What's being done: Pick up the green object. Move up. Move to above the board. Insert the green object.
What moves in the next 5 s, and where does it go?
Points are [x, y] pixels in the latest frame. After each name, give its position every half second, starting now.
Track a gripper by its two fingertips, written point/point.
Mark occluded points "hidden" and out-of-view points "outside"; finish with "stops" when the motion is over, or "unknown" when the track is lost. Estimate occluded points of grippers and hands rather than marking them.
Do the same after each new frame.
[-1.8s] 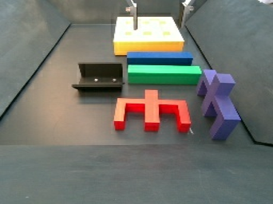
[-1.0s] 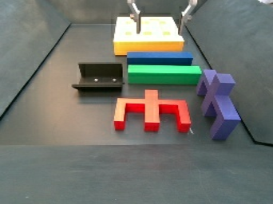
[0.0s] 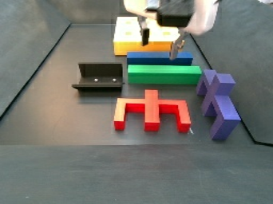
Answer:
green bar: [164, 75] [164, 75] [164, 75] [164, 75] [164, 75] [164, 75] [164, 75] [163, 75] [162, 74] [163, 74] [165, 55]
gripper: [144, 44]/[171, 56] [151, 53]/[167, 68] [157, 57]/[165, 72] [160, 58]/[166, 74] [161, 66]/[166, 82] [162, 69]/[168, 85] [164, 73]/[168, 83] [162, 73]/[165, 80] [162, 71]/[165, 78] [162, 72]/[165, 79] [164, 57]/[167, 64]

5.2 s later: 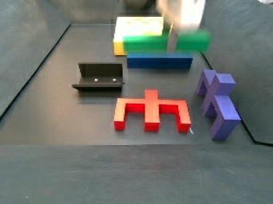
green bar: [167, 42] hidden hidden hidden hidden hidden hidden [163, 2] [161, 7] [158, 16] [158, 23]
gripper: [166, 38]/[170, 45] outside outside outside outside outside outside outside [152, 2]/[163, 2] [151, 16]/[161, 15] [151, 23]/[161, 23]

